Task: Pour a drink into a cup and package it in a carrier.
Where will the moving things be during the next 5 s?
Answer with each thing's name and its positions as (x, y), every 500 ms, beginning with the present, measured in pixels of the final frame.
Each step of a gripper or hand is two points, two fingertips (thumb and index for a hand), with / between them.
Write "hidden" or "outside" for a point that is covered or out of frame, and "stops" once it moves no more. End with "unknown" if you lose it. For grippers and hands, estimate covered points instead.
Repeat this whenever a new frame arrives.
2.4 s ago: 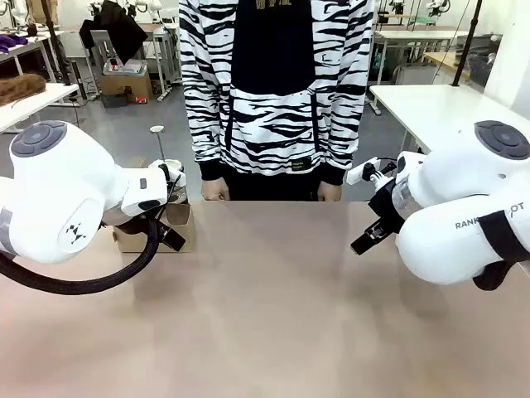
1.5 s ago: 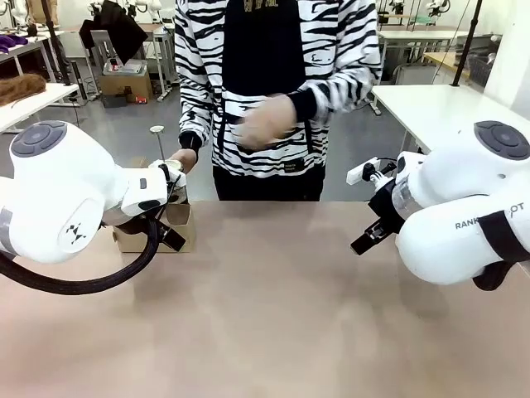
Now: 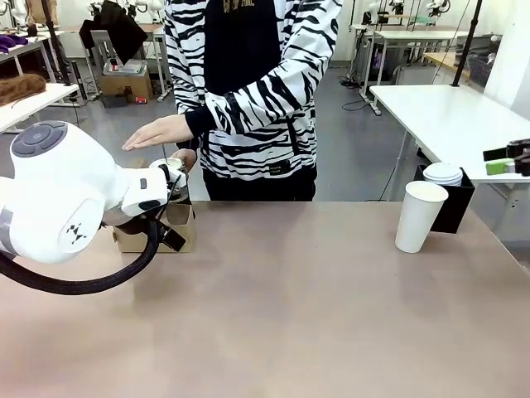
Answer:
glass French press: (173, 182) (173, 182) (174, 182) (174, 182) (176, 171) (179, 159) (184, 142) (193, 131) (199, 132) (215, 129) (237, 125)
white paper cup: (420, 216) (420, 216) (420, 216) (420, 216) (419, 216) (417, 216) (415, 215) (409, 213) (409, 212) (410, 211) (410, 204)
hand on the left: (178, 163)/(184, 172) (178, 163)/(184, 172) (179, 163)/(185, 172) (179, 163)/(185, 172) (175, 146)/(179, 155) (172, 129)/(172, 138) (171, 109)/(169, 121) (178, 97)/(176, 113) (185, 97)/(182, 114) (202, 96)/(199, 112) (224, 91)/(221, 107)
hand on the right: (142, 141)/(123, 148) (146, 147)/(128, 151) (150, 153)/(134, 154) (153, 159)/(139, 157) (159, 143)/(144, 142) (164, 127)/(150, 128) (173, 106)/(160, 107) (188, 92)/(174, 90) (196, 92)/(182, 91) (215, 88)/(201, 87) (243, 84)/(229, 81)
robot's right gripper: (483, 158)/(486, 168) (460, 177)/(462, 191) (471, 178)/(474, 192) (473, 207)/(477, 223) (450, 216)/(450, 230) (438, 210)/(435, 223) (423, 211)/(420, 224) (409, 210)/(403, 222) (405, 209)/(397, 220) (400, 207)/(394, 216) (401, 203)/(395, 212)

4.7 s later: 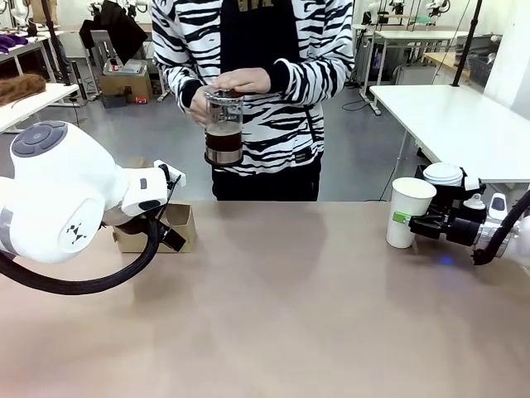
glass French press: (224, 128) (243, 123) (258, 120) (280, 128) (294, 138) (298, 141) (300, 141) (301, 141) (302, 139) (301, 140) (287, 151)
white paper cup: (409, 211) (399, 195) (352, 170) (331, 184) stops
hand on the left: (211, 95)/(208, 110) (230, 89)/(228, 105) (246, 89)/(244, 104) (270, 99)/(268, 112) (293, 108)/(287, 122) (305, 110)/(298, 123) (311, 111)/(303, 123) (316, 110)/(308, 122) (319, 109)/(311, 120) (315, 110)/(308, 122) (280, 124)/(277, 137)
hand on the right: (226, 86)/(212, 85) (252, 83)/(239, 78) (267, 78)/(262, 75) (280, 81)/(293, 89) (296, 94)/(316, 108) (303, 101)/(326, 117) (308, 104)/(331, 121) (311, 106)/(334, 124) (313, 106)/(336, 125) (310, 105)/(332, 123) (282, 104)/(297, 117)
robot's right gripper: (400, 207)/(394, 216) (397, 184)/(390, 191) (341, 170)/(330, 172) (327, 182)/(316, 185) stops

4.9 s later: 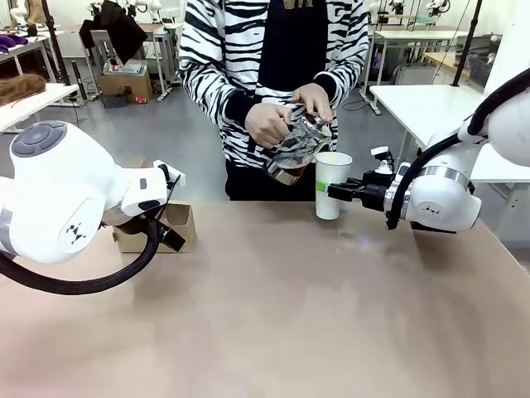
glass French press: (298, 148) (244, 162) (190, 176) (168, 182) stops
white plastic lid: hidden hidden hidden hidden hidden hidden hidden hidden (363, 119) (334, 156) (334, 157)
hand on the left: (290, 121)/(287, 133) (241, 138)/(239, 149) (191, 155)/(191, 165) (177, 174)/(175, 182) (186, 195)/(181, 200) (217, 198)/(210, 206) (274, 185)/(277, 192) (300, 195)/(306, 205) (316, 207)/(322, 221) (317, 206)/(319, 219) (317, 206)/(319, 218)
hand on the right: (293, 99)/(311, 114) (239, 121)/(242, 130) (185, 143)/(174, 147) (210, 164)/(200, 167) (288, 183)/(289, 189) (311, 179)/(314, 185) (403, 157)/(412, 168) (393, 127)/(404, 144) (357, 111)/(367, 131) (323, 146)/(329, 163) (317, 149)/(330, 161)

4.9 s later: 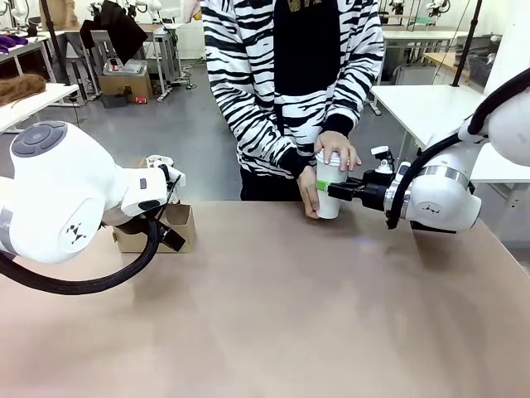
glass French press: (168, 182) (168, 182) (168, 182) (168, 182) (168, 182) (220, 166) (305, 140) (370, 116) (414, 96) (428, 86) (444, 82)
white paper cup: (331, 184) (331, 184) (331, 184) (333, 181) (336, 175) (356, 139) (387, 83) (399, 63) stops
white plastic lid: (334, 158) (334, 157) (335, 157) (337, 153) (340, 147) (363, 104) (399, 36) (413, 13) stops
hand on the left: (317, 206)/(319, 218) (317, 205)/(319, 219) (256, 200)/(251, 208) (209, 187)/(204, 193) (181, 169)/(181, 177) (217, 149)/(217, 158) (295, 129)/(291, 138) (354, 108)/(351, 117) (395, 87)/(394, 96) (411, 77)/(410, 87) (429, 77)/(428, 87)
hand on the right: (316, 151)/(326, 163) (319, 143)/(344, 154) (325, 158)/(337, 167) (326, 166)/(332, 175) (325, 167)/(331, 176) outside outside outside outside outside outside
robot's left gripper: (181, 248)/(153, 230) (181, 248)/(153, 230) (181, 248)/(153, 230) (181, 248)/(153, 230) (181, 248)/(153, 230) (181, 248)/(153, 230) (181, 248)/(154, 230) (181, 248)/(154, 230) (181, 248)/(154, 230) (181, 244)/(153, 226) (159, 209)/(128, 192)
robot's right gripper: (327, 182)/(317, 185) (327, 182)/(317, 185) (328, 182)/(317, 185) (328, 182)/(317, 185) (328, 182)/(317, 185) (352, 131)/(342, 134) (379, 75)/(370, 76) (389, 63)/(380, 62) stops

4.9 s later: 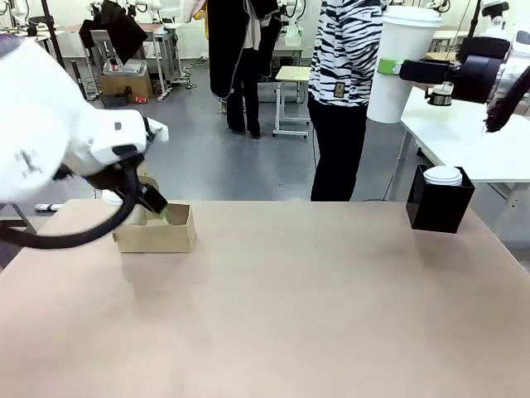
glass French press: (442, 81) (451, 87) (461, 92) (466, 95) stops
cardboard cup carrier: (153, 219) (153, 219) (153, 219) (153, 219) (153, 219) (153, 219) (153, 219) (153, 219) (164, 215) (182, 208) (200, 200)
white lidded paper cup: (129, 211) (129, 211) (129, 211) (129, 211) (129, 211) (129, 211) (129, 211) (129, 211) (139, 206) (156, 198) (173, 190)
hand on the left: (427, 75)/(426, 86) (437, 81)/(436, 92) (446, 86)/(446, 98) (415, 102)/(413, 113) (335, 124)/(331, 131) (285, 130)/(280, 133) (252, 134)/(248, 138) (241, 137)/(238, 142) outside outside outside
hand on the right: outside outside outside outside (362, 119)/(364, 124) (352, 124)/(354, 129) (329, 127)/(331, 132) (319, 137)/(321, 142) (314, 147)/(315, 152) (307, 154)/(307, 159) (300, 160)/(300, 166)
robot's left gripper: (166, 219)/(136, 201) (131, 166)/(93, 156) (151, 159)/(113, 156) (166, 159)/(128, 159) (166, 159)/(129, 159) (167, 162)/(129, 163) (163, 168)/(131, 169) (153, 174)/(140, 174) (147, 174)/(146, 174) (148, 172)/(146, 172) (184, 145)/(183, 145)

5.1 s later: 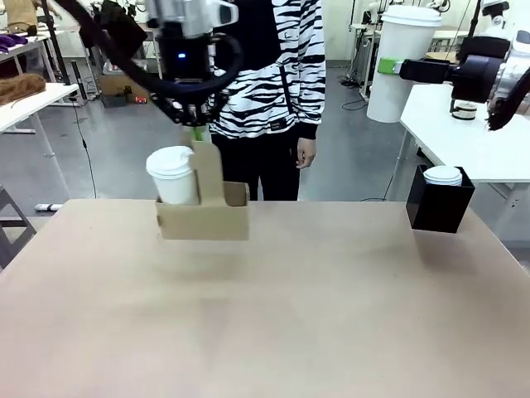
white paper cup: (398, 66) (398, 66) (398, 66) (398, 66) (398, 66) (389, 73) (360, 94) (316, 146) (318, 153) (308, 174) (297, 196)
white plastic lid: (412, 16) (412, 16) (412, 16) (412, 16) (412, 16) (402, 25) (369, 48) (320, 107) (321, 114) (311, 138) (301, 161)
cardboard cup carrier: (204, 199) (247, 231) (264, 257) (267, 265) stops
white lidded paper cup: (176, 188) (222, 220) (241, 246) (242, 256) stops
hand on the left: outside (220, 183)/(215, 188) (223, 194)/(217, 199) (216, 200)/(210, 207) (220, 202)/(214, 209) (231, 200)/(224, 207) (241, 198)/(234, 205) stops
hand on the right: (299, 162)/(298, 167) (314, 182)/(313, 188) (322, 190)/(320, 196) (322, 194)/(321, 200) (322, 195)/(321, 201) (331, 196)/(332, 201) (337, 197)/(341, 201) (344, 197)/(350, 197) (339, 198)/(344, 197) (340, 196)/(346, 197) (342, 193)/(347, 197)
robot's left gripper: (197, 143)/(196, 143) (253, 175)/(252, 175) (270, 206)/(269, 206) (269, 222)/(268, 222) (275, 219)/(267, 219) (281, 206)/(263, 207) (266, 164)/(221, 166) (179, 138)/(139, 138) (166, 148)/(131, 144) (152, 153)/(120, 147) (112, 181)/(93, 169)
robot's right gripper: (388, 66)/(379, 65) (388, 66)/(379, 65) (388, 66)/(379, 65) (388, 66)/(379, 65) (388, 66)/(379, 65) (388, 67)/(379, 65) (344, 95)/(342, 96) (300, 141)/(306, 152) (301, 149)/(307, 161) (290, 158)/(298, 171) (271, 191)/(284, 206)

